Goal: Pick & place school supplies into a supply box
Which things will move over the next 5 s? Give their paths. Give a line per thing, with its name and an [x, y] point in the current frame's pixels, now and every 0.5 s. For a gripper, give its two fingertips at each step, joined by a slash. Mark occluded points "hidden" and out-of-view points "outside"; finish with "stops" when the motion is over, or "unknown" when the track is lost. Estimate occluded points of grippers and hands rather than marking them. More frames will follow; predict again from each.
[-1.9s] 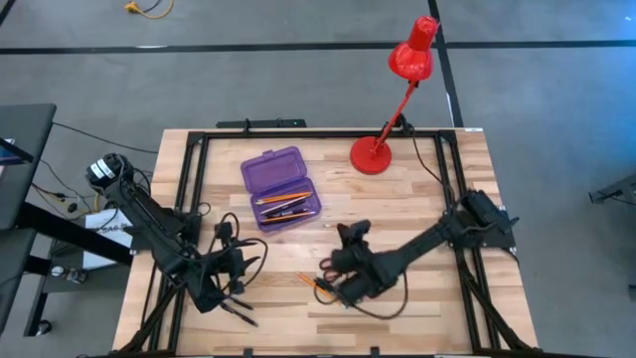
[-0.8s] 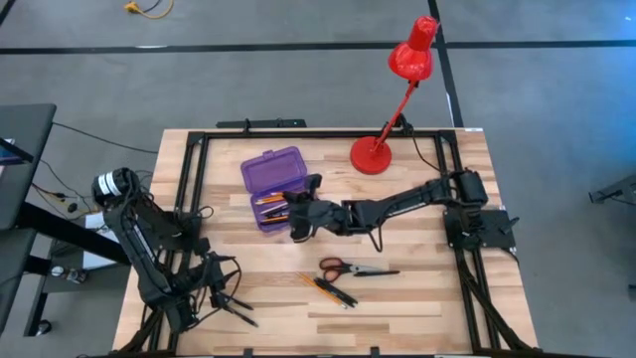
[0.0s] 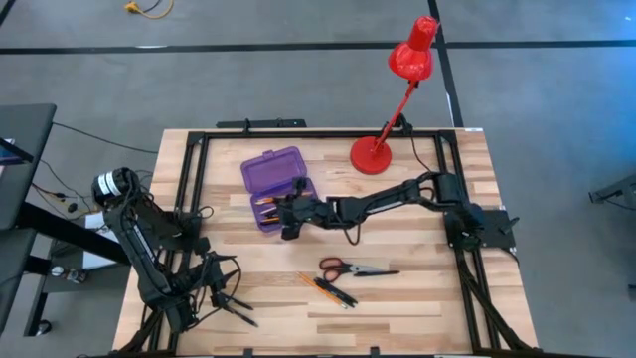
robot's left gripper: [237, 257]/[240, 268] [236, 256]/[240, 267] [233, 268]/[235, 279] [236, 287]/[235, 299] [236, 289]/[235, 300] [239, 295]/[237, 306] [240, 294]/[238, 306] [238, 292]/[235, 303] [237, 295]/[234, 306] [236, 287]/[234, 296] [241, 280]/[241, 281]
robot's right gripper: [274, 201]/[274, 201] [279, 202]/[279, 198] [282, 212]/[282, 207] [296, 247]/[294, 241] [326, 265]/[324, 260] [357, 262]/[357, 257] [370, 265]/[371, 260] stops

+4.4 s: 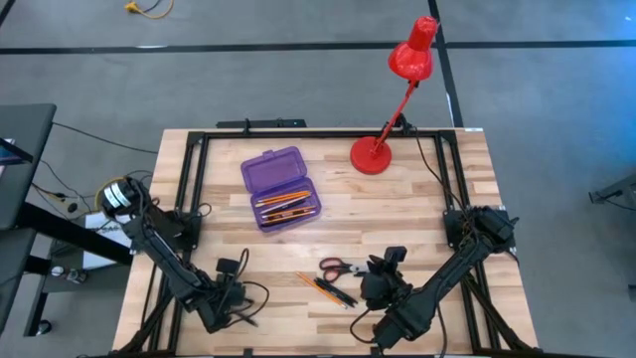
black pen: [234, 294] hidden hidden hidden hidden hidden hidden [285, 205] stops
robot's left gripper: [236, 289]/[233, 299] [239, 282]/[239, 283] [250, 256]/[250, 257] [258, 236]/[259, 237] [290, 207]/[291, 208] [291, 194]/[291, 196] [290, 195]/[293, 206] [282, 226]/[281, 236] [265, 239]/[265, 248] stops
robot's right gripper: [369, 261]/[371, 256] [369, 262]/[371, 257] [371, 261]/[373, 256] [370, 260]/[372, 255] [369, 258]/[371, 253] [369, 258]/[371, 253] [369, 258]/[371, 253] [352, 262]/[353, 256] [355, 274]/[354, 269] [369, 281]/[369, 276] [374, 274]/[374, 269]

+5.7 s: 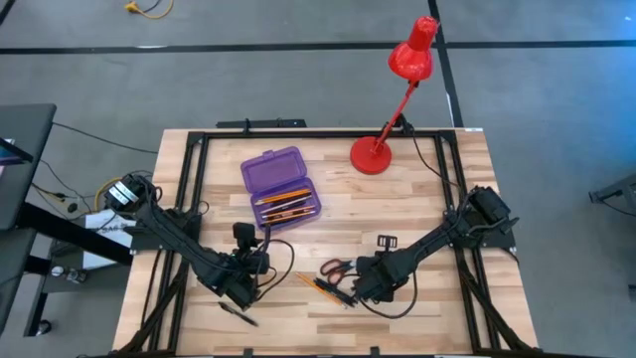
black pen: [367, 274] [366, 273] [368, 275] [379, 259] [375, 247] [348, 228] [320, 208] [302, 194] [297, 196] [292, 202] [290, 204]
robot's left gripper: [263, 240]/[264, 249] [263, 240]/[264, 250] [264, 240]/[264, 249] [264, 239]/[265, 248] [262, 237]/[263, 246] [241, 235]/[243, 244] [223, 242]/[227, 251] [223, 242]/[228, 251] [225, 241]/[229, 250] [223, 240]/[228, 248] [223, 247]/[227, 256]
robot's right gripper: [380, 268]/[381, 263] [381, 271]/[381, 266] [377, 270]/[377, 269] [373, 262]/[373, 262] [369, 247]/[369, 247] [333, 219]/[333, 219] [299, 203]/[299, 203] [289, 198]/[289, 198] [283, 198]/[283, 198] [285, 202]/[285, 199] [286, 210]/[286, 197]

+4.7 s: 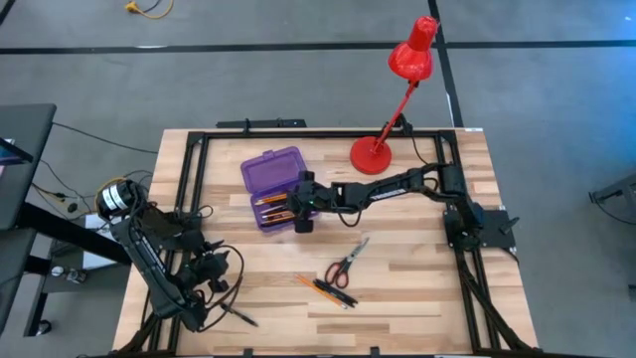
black pen: [238, 314] [238, 314] [238, 314] [238, 314] [238, 314] [238, 312] [240, 288] [241, 264] [249, 250] [275, 215] [287, 205]
robot's left gripper: [223, 240]/[228, 249] [226, 256]/[229, 266] [244, 297]/[244, 308] [243, 308]/[241, 319] [240, 312]/[238, 322] [236, 310]/[234, 316] [236, 302]/[236, 303] [242, 264]/[242, 264] [255, 249]/[255, 249] [277, 218]/[277, 219] [286, 200]/[286, 202]
robot's right gripper: [287, 205]/[287, 197] [286, 216]/[286, 203] [319, 233]/[318, 221] [347, 250]/[347, 239] [360, 260]/[361, 249] [360, 262]/[361, 252] [360, 261]/[361, 251] [358, 256]/[360, 246] [356, 251]/[358, 242] stops

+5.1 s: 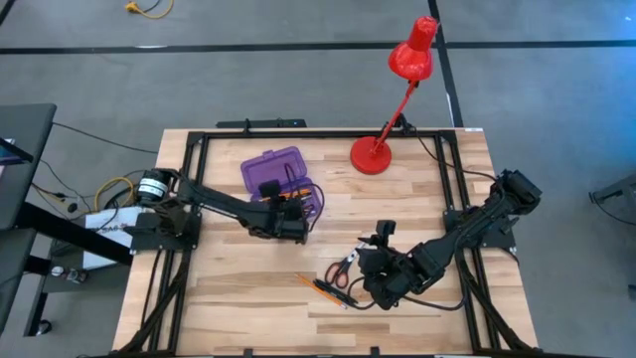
red-handled scissors: [347, 264] [347, 264] [347, 264] [347, 264] [347, 262] [347, 257] [347, 250] [348, 239] stops
black pen: [337, 289] [337, 289] [337, 289] [335, 290] [334, 290] [338, 283] [344, 277] [356, 267] stops
orange pencil: [322, 290] [322, 290] [322, 290] [318, 296] [315, 301] stops
robot's left gripper: [286, 200]/[286, 201] [286, 196]/[289, 205] [286, 216]/[289, 227] [267, 236]/[271, 246] [265, 236]/[269, 247] stops
robot's right gripper: [356, 249]/[358, 239] [357, 249]/[358, 240] [343, 273]/[340, 264] [345, 301]/[342, 293] [346, 299]/[344, 291] [352, 288]/[351, 282] [361, 276]/[361, 272] [376, 273]/[376, 268] [371, 274]/[372, 266] [364, 273]/[364, 263] [370, 270]/[370, 269]

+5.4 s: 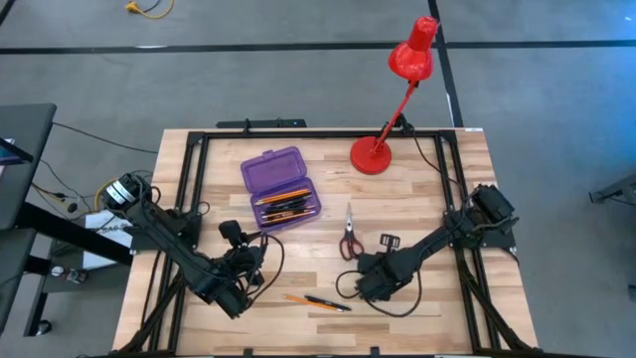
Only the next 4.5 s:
black pen: [373, 258] [384, 258] [368, 234] [326, 210] [303, 198] [298, 200] [294, 201] stops
robot's left gripper: [262, 232]/[267, 242] [262, 230]/[267, 240] [263, 230]/[268, 240] [246, 241]/[251, 251] [236, 253]/[241, 264] [238, 252]/[243, 263] [237, 252]/[243, 263] [238, 252]/[244, 263] [252, 265]/[255, 276] [287, 289]/[285, 301]
robot's right gripper: [381, 265]/[382, 264] [386, 259]/[387, 258] [368, 231]/[368, 231] [319, 210]/[319, 210] [296, 200]/[296, 199] [292, 202]/[292, 201] [293, 208]/[294, 199] [300, 220]/[299, 206] [330, 255]/[330, 243] [345, 260]/[347, 249]

